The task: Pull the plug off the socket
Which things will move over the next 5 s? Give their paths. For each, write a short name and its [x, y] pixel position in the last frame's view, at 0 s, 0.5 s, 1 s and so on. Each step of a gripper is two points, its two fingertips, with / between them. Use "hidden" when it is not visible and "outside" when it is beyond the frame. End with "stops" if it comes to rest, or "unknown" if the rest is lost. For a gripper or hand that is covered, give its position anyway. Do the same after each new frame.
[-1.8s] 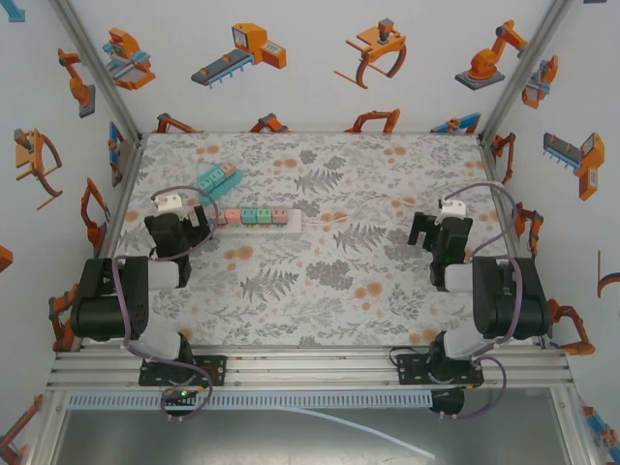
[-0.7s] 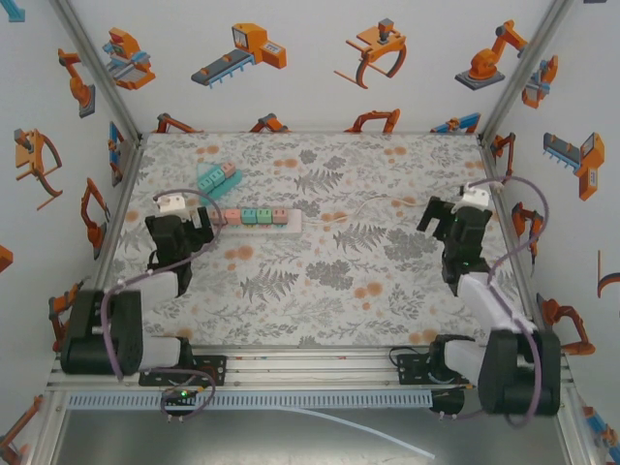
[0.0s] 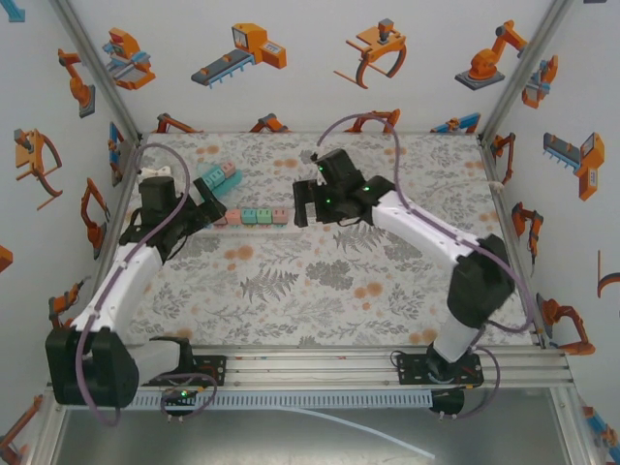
white power strip: [249, 222] [249, 222] [249, 222] [256, 223] [298, 244] [327, 268] [320, 283] [312, 286] stops
brownish-pink plug: [280, 216] [280, 216] [281, 216] [288, 217] [332, 239] [363, 262] [356, 273] [348, 276] [348, 276] hidden hidden
green plug: [263, 216] [263, 216] [264, 216] [271, 218] [316, 238] [347, 262] [339, 276] [331, 279] stops
teal plug: [248, 216] [248, 216] [249, 216] [256, 218] [300, 238] [330, 262] [323, 277] [314, 280] stops
salmon plug: [232, 216] [232, 216] [233, 216] [240, 218] [284, 238] [313, 262] [306, 279] [297, 283] stops
dusty pink plug: [218, 217] [218, 217] [219, 217] [226, 219] [269, 238] [297, 263] [289, 282] [281, 286] stops
robot's left gripper: [186, 211]/[215, 196] [175, 226]/[190, 212] [179, 216]/[187, 207] [192, 217]/[198, 210] [247, 238]/[255, 233] [273, 252]/[282, 249] [252, 279]/[263, 276] [248, 273]/[264, 269] [237, 254]/[262, 253] [234, 266]/[260, 264] [238, 272]/[263, 270]
robot's right gripper: [296, 203]/[329, 200] [308, 192]/[332, 197] [300, 202]/[313, 206] [301, 202]/[312, 205] [355, 220]/[366, 224] [381, 251]/[392, 254] [360, 256]/[372, 258] [359, 239]/[375, 241] [346, 245]/[357, 223] [333, 277]/[329, 255] [335, 280]/[332, 269]

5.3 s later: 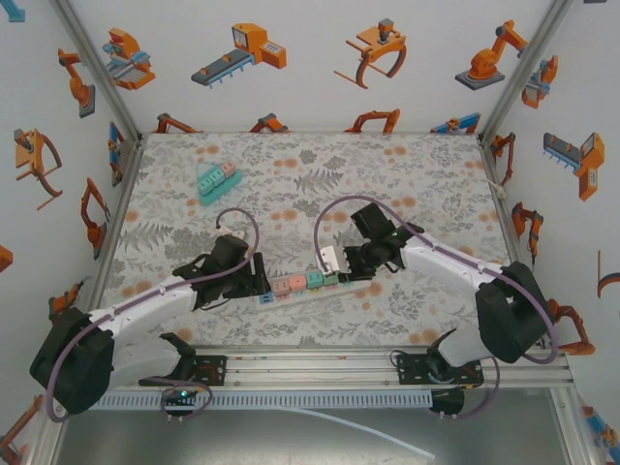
brownish-pink plug: hidden hidden hidden hidden [359, 255] [369, 279] [367, 291] [365, 302] stops
robot's left gripper: [246, 275]/[266, 273] [250, 281]/[268, 279] [252, 281]/[270, 279] [245, 276]/[267, 275] [252, 248]/[277, 251] [288, 259]/[305, 276] [288, 260]/[305, 277] [281, 258]/[300, 274] [269, 256]/[293, 271] [237, 260]/[267, 266] [224, 274]/[255, 270]
robot's right gripper: [335, 280]/[332, 269] [335, 280]/[332, 269] [334, 276]/[332, 265] [333, 263]/[333, 251] [356, 236]/[365, 231] [368, 266]/[376, 269] [365, 283]/[372, 287] [367, 284]/[375, 289] [375, 277]/[387, 283] [359, 238]/[371, 232] [329, 283]/[328, 263]

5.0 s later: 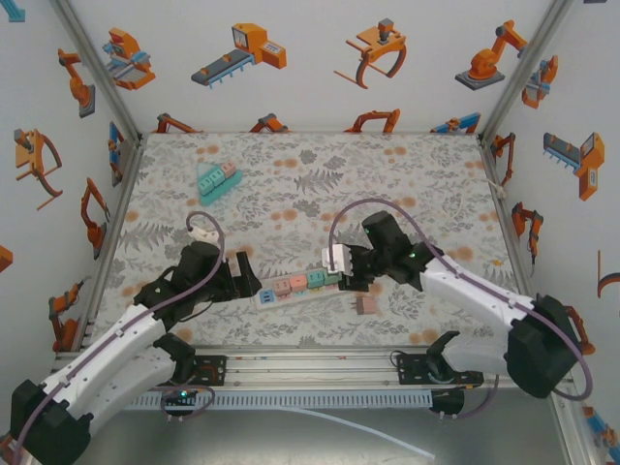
green plug: [331, 276] [331, 277] [330, 277] [330, 277] [331, 276] hidden hidden hidden [389, 287] [385, 303] [382, 304]
robot's left gripper: [224, 274]/[255, 270] [231, 281]/[257, 277] [244, 283]/[263, 280] [247, 283]/[264, 281] [251, 281]/[268, 281] [251, 280]/[268, 281] [249, 278]/[268, 279] [246, 247]/[267, 249] [273, 237]/[295, 254] [274, 251]/[295, 271] [270, 248]/[292, 267]
robot's right gripper: [329, 283]/[328, 263] [320, 281]/[317, 266] [318, 281]/[315, 271] [318, 281]/[315, 271] [318, 281]/[316, 270] [318, 279]/[317, 269] [319, 266]/[321, 255] [365, 239]/[374, 237] [399, 270]/[407, 275] [385, 283]/[391, 289] [385, 283]/[392, 290]

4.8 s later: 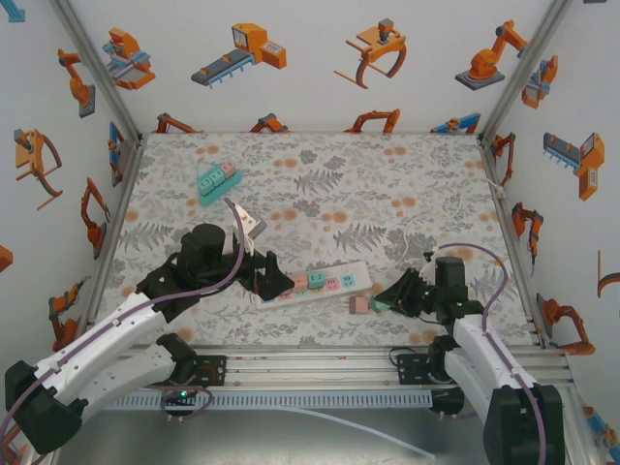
teal plug: [316, 280] [316, 280] [316, 280] [316, 280] [315, 281] [315, 281] [315, 282] [316, 280] [316, 278] [340, 273] [369, 267]
robot's left gripper: [272, 250]/[293, 269] [264, 247]/[288, 264] [242, 250]/[272, 259] [227, 266]/[259, 266] [226, 280]/[257, 276] [232, 283]/[261, 279] [236, 284]/[263, 280] [240, 283]/[265, 280] [240, 283]/[265, 279] [233, 282]/[259, 280] [250, 266]/[272, 269]
robot's right gripper: [384, 283]/[390, 289] [388, 285]/[396, 294] [400, 274]/[412, 285] [371, 231]/[387, 226] [317, 277]/[317, 255] [304, 287]/[301, 272] [305, 286]/[303, 275] [305, 286]/[303, 275] [303, 283]/[302, 273] [301, 273]/[300, 261] [338, 218]/[345, 213]

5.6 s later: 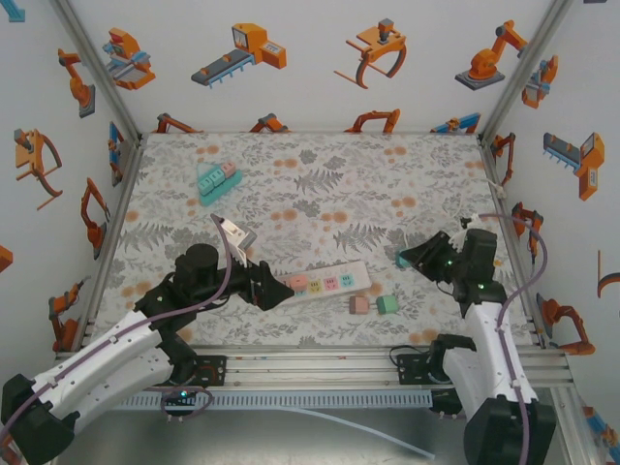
teal plug: [405, 260] [395, 275] [387, 287] stops
robot's left gripper: [270, 262]/[290, 277] [268, 262]/[290, 276] [268, 261]/[290, 275] [268, 261]/[290, 274] [262, 259]/[286, 271] [232, 262]/[263, 263] [221, 273]/[253, 270] [221, 280]/[253, 276] [232, 282]/[261, 280] [237, 283]/[262, 280] [239, 282]/[264, 280]
robot's right gripper: [414, 241]/[419, 247] [401, 267]/[404, 275] [392, 270]/[396, 277] [393, 270]/[400, 281] [401, 269]/[412, 280] [359, 239]/[374, 236] [291, 288]/[293, 268] [287, 291]/[287, 275] stops

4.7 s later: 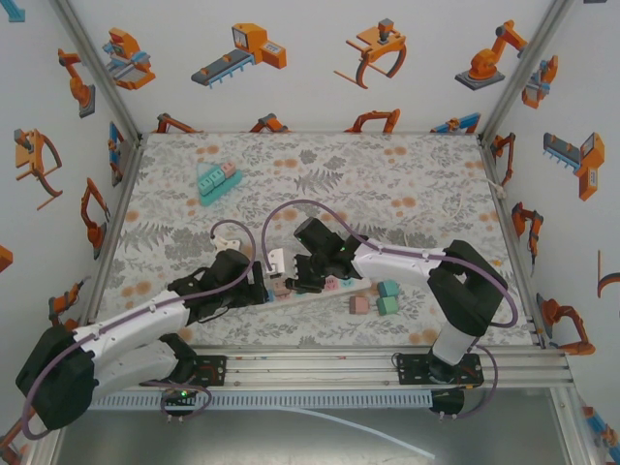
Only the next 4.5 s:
salmon plug: [296, 284] [298, 283] [300, 282] hidden hidden [310, 265] hidden hidden hidden [334, 309]
robot's left gripper: [238, 282]/[262, 280] [240, 281]/[265, 279] [241, 279]/[266, 278] [242, 279]/[266, 277] [236, 280]/[263, 279] [242, 263]/[272, 269] [248, 251]/[277, 265] [245, 253]/[275, 266] [243, 255]/[273, 268] [241, 256]/[272, 269]
robot's right gripper: [285, 289]/[284, 278] [285, 288]/[285, 277] [287, 288]/[287, 277] [283, 276]/[283, 264] [287, 258]/[292, 247] [309, 261]/[318, 260] [328, 285]/[335, 290] [333, 289]/[339, 295] [339, 291]/[346, 301] [344, 288]/[356, 306]

